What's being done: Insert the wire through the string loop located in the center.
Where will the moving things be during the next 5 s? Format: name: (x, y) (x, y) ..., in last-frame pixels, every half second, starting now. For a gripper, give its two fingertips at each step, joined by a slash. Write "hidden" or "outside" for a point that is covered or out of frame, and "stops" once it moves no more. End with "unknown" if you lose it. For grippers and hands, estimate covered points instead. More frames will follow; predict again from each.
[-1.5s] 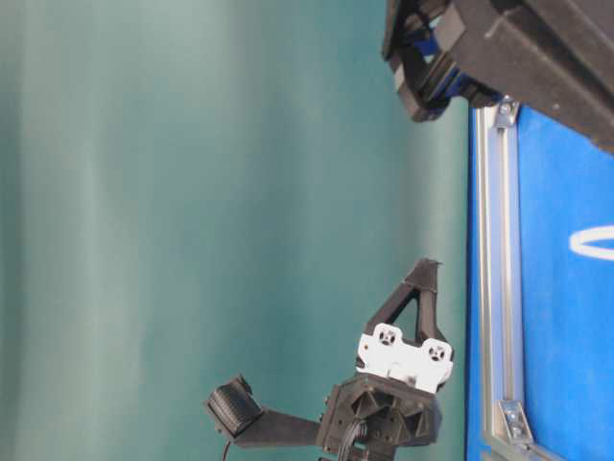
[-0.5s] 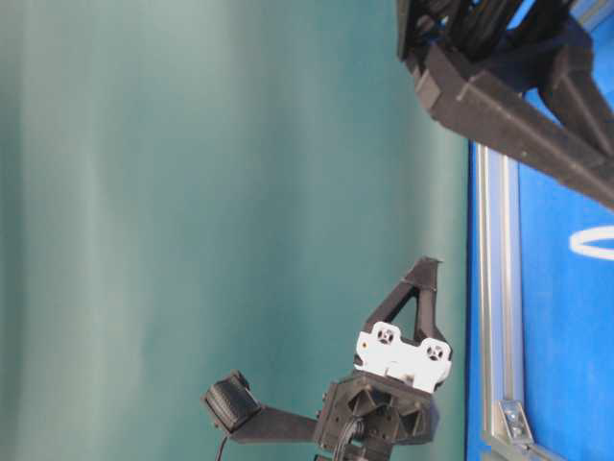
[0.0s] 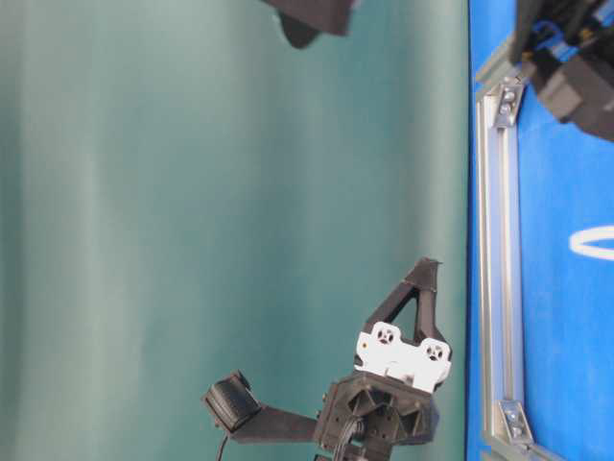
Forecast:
right gripper: outside outside outside outside (612, 149)/(612, 139) (612, 149)/(612, 139) (612, 149)/(612, 142) (612, 75)/(612, 69) outside outside (601, 77)/(607, 71)

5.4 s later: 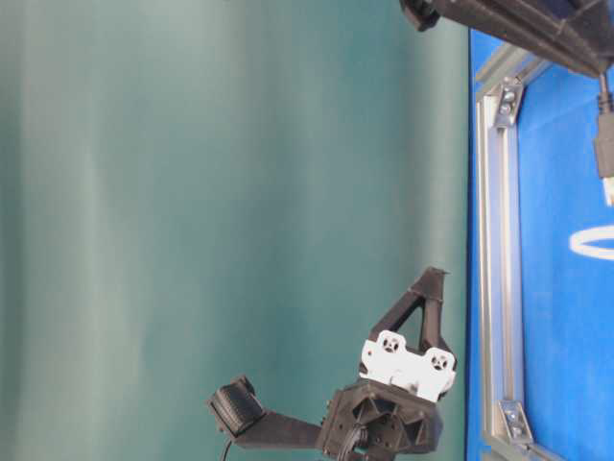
black wire with USB plug: (606, 142) (604, 142) (604, 142) (604, 142) (606, 161) (609, 258) hidden hidden hidden hidden hidden
left gripper: (438, 270)/(436, 269) (438, 270)/(436, 269) (438, 270)/(436, 269) (438, 270)/(436, 269) (438, 270)/(436, 269) (438, 270)/(436, 269) (441, 271)/(439, 270) (481, 285)/(478, 284) (533, 306)/(529, 304) (566, 322)/(552, 316) (591, 332)/(555, 319)
right gripper: (599, 77)/(606, 71) (596, 77)/(603, 72) (596, 77)/(603, 72) (596, 77)/(603, 72) (598, 95)/(606, 89) (607, 184)/(612, 178) (612, 239)/(612, 233) (612, 246)/(612, 240) stops

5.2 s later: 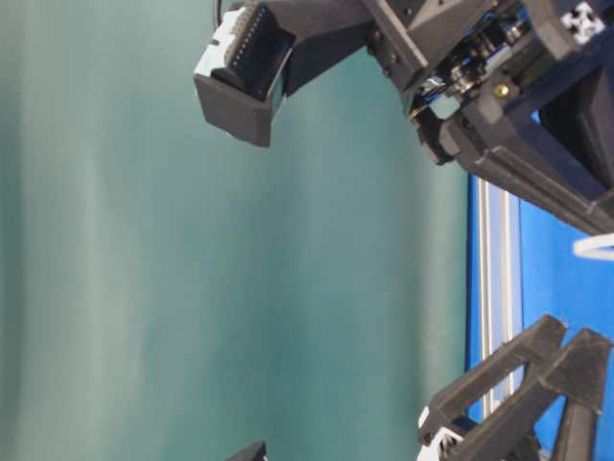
left gripper: (601, 335)/(556, 320) (612, 336)/(603, 316) (612, 333)/(606, 314) (612, 328)/(610, 317) (612, 327)/(612, 320) (612, 338)/(612, 333) (612, 352)/(612, 348) (612, 362)/(612, 358) (612, 372)/(612, 369) outside outside
right gripper: (612, 244)/(612, 238) (612, 244)/(612, 238) (612, 244)/(612, 238) (612, 244)/(612, 238) (612, 244)/(612, 238) (612, 245)/(612, 239) (612, 237)/(612, 226) (612, 224)/(612, 201) (610, 210)/(612, 176) (605, 188)/(612, 147) (599, 179)/(612, 136)

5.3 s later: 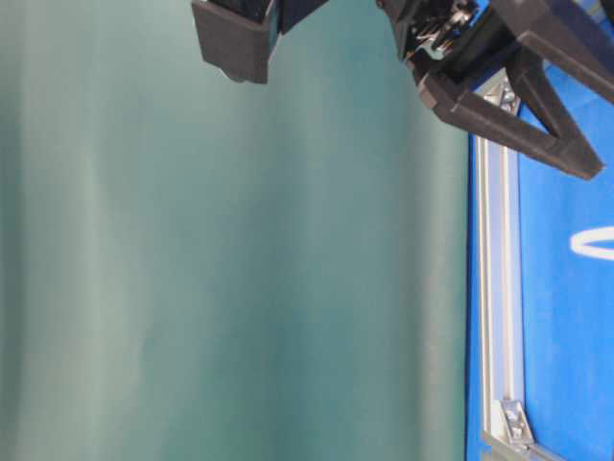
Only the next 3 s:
right gripper: (596, 174)/(612, 130) (596, 174)/(612, 130) (575, 177)/(612, 133) (461, 171)/(513, 129) (453, 168)/(504, 127) (447, 164)/(495, 122) (447, 163)/(495, 121)

